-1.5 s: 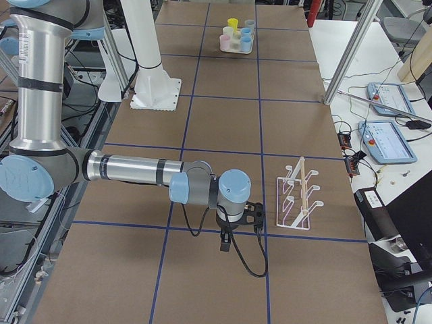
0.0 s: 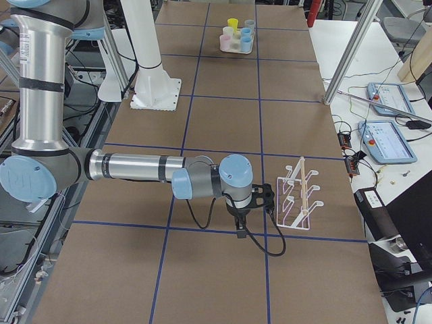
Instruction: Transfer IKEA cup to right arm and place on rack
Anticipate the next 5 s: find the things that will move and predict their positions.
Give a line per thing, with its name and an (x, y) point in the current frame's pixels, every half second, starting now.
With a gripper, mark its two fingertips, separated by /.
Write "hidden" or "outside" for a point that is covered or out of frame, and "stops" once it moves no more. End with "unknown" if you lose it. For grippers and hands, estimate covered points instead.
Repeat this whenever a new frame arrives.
grey cup: (250, 27) (250, 27) (250, 27) (250, 27) (250, 27) (250, 27) (250, 27) (250, 26) (249, 26) (251, 22) (259, 10)
robot's left gripper: outside outside outside outside (258, 6)/(252, 12) (255, 16)/(249, 22) (256, 21)/(251, 26) (256, 24)/(253, 26) (253, 26)/(253, 26) (254, 19)/(254, 19) (264, 6)/(263, 6)
robot's right gripper: (240, 209)/(242, 233) (251, 198)/(258, 221) (254, 184)/(262, 206) (254, 153)/(259, 173) (250, 141)/(254, 160) (248, 139)/(252, 157) (247, 139)/(252, 157) (247, 139)/(251, 157) (246, 137)/(251, 155) (247, 127)/(255, 145) (249, 115)/(259, 131)

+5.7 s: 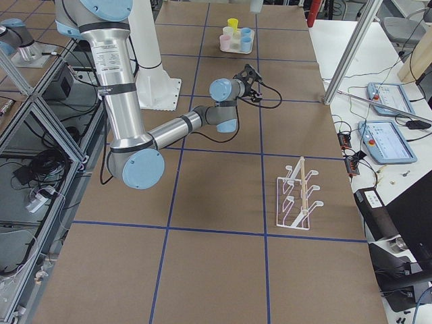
grey cup: (257, 3) (245, 21) (233, 39) (230, 45) (229, 49) (229, 50) (229, 51) (229, 51) (229, 51) (234, 56) (251, 70)
robot's left gripper: (260, 2)/(260, 2) (248, 21)/(248, 21) (235, 43)/(235, 42) (230, 49)/(230, 49) (231, 52)/(231, 52) (231, 54)/(231, 54) (231, 54)/(231, 54) (231, 54)/(231, 54) (230, 54)/(231, 52) (231, 53)/(232, 45) (244, 38)/(243, 32)
robot's right gripper: (248, 82)/(260, 95) (231, 69)/(246, 76) (222, 60)/(238, 66) (221, 58)/(236, 63) (220, 57)/(235, 62) (220, 56)/(235, 61) (221, 57)/(234, 61) (222, 57)/(233, 61) (221, 58)/(232, 61) (222, 58)/(232, 62) (232, 68)/(243, 72)

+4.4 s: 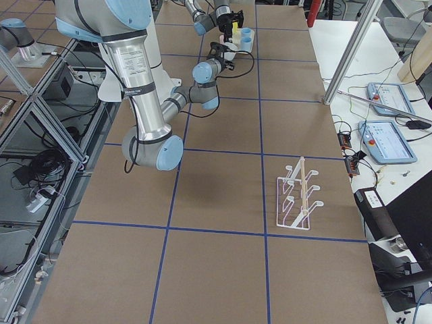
grey cup: (229, 51) (246, 66) (263, 80) (281, 103) (298, 128) (316, 154) (320, 165) (320, 172) (321, 179) (319, 184) (317, 189)
robot's left gripper: (230, 54)/(231, 48) (240, 44)/(240, 36) (250, 24)/(247, 21) (255, 4)/(250, 7) outside/(249, 3) stops
robot's right gripper: (221, 58)/(232, 61) (227, 63)/(238, 67) (252, 83)/(262, 87) (277, 114)/(289, 113) (289, 152)/(305, 147) (310, 164)/(326, 155) (321, 175)/(337, 166) (323, 186)/(338, 177) (318, 185)/(333, 177) (316, 188)/(330, 180) (314, 189)/(328, 181)

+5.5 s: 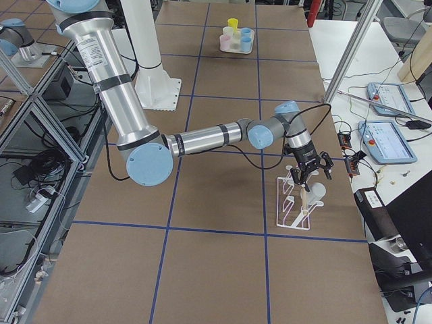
light blue cup: (246, 34) (246, 34) (246, 34) (246, 34) (246, 34) (246, 34) (246, 34) (248, 32) (249, 27) (250, 18) (243, 24)
robot's left gripper: outside/(248, 3) outside/(248, 3) outside/(250, 2) outside/(252, 6) (252, 19)/(247, 24) (248, 28)/(245, 32) (248, 31)/(246, 33) (248, 31)/(248, 32) (253, 22)/(253, 22) (253, 15)/(253, 15) (245, 20)/(245, 19)
robot's right gripper: (309, 191)/(329, 180) (312, 181)/(331, 169) (297, 149)/(319, 142) (269, 115)/(287, 119) (251, 99)/(266, 106) (250, 97)/(265, 104) (250, 97)/(265, 104) (250, 97)/(264, 104) (247, 95)/(262, 102) (240, 87)/(255, 94) (228, 74)/(243, 80)

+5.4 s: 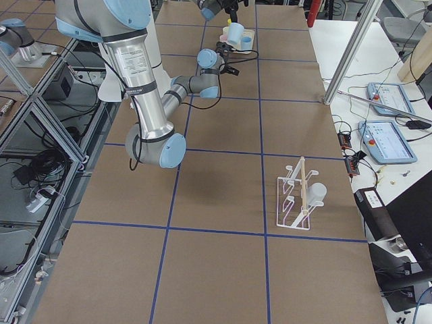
light blue cup: (235, 34) (229, 47) (228, 49) (227, 51) (226, 52) stops
robot's left gripper: (237, 35)/(237, 35) (231, 48)/(231, 48) (230, 53)/(230, 53) (228, 53)/(228, 53) (227, 53)/(227, 53) (226, 55)/(226, 55) (226, 55)/(226, 55) (226, 56)/(226, 55) (226, 56)/(226, 56) (226, 56)/(226, 56) (227, 55)/(227, 49)
robot's right gripper: (220, 67)/(234, 72) (215, 61)/(229, 66) (214, 60)/(229, 65) (215, 60)/(230, 65) stops

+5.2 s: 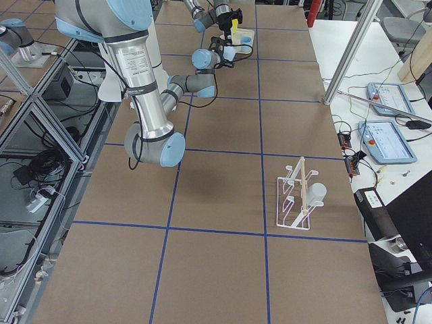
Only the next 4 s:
light blue cup: (228, 55) (247, 66) (266, 81) (285, 103) (303, 137) (321, 174) (330, 195) (329, 200) (328, 204)
robot's left gripper: (231, 51)/(231, 45) (246, 31)/(243, 29) (255, 9)/(250, 12) (254, 3)/(248, 7) stops
robot's right gripper: (221, 60)/(231, 64) (238, 71)/(249, 74) (260, 87)/(272, 87) (279, 110)/(294, 104) (295, 145)/(311, 137) (321, 191)/(337, 181) (329, 202)/(343, 192) (328, 209)/(342, 199) (326, 211)/(340, 201)

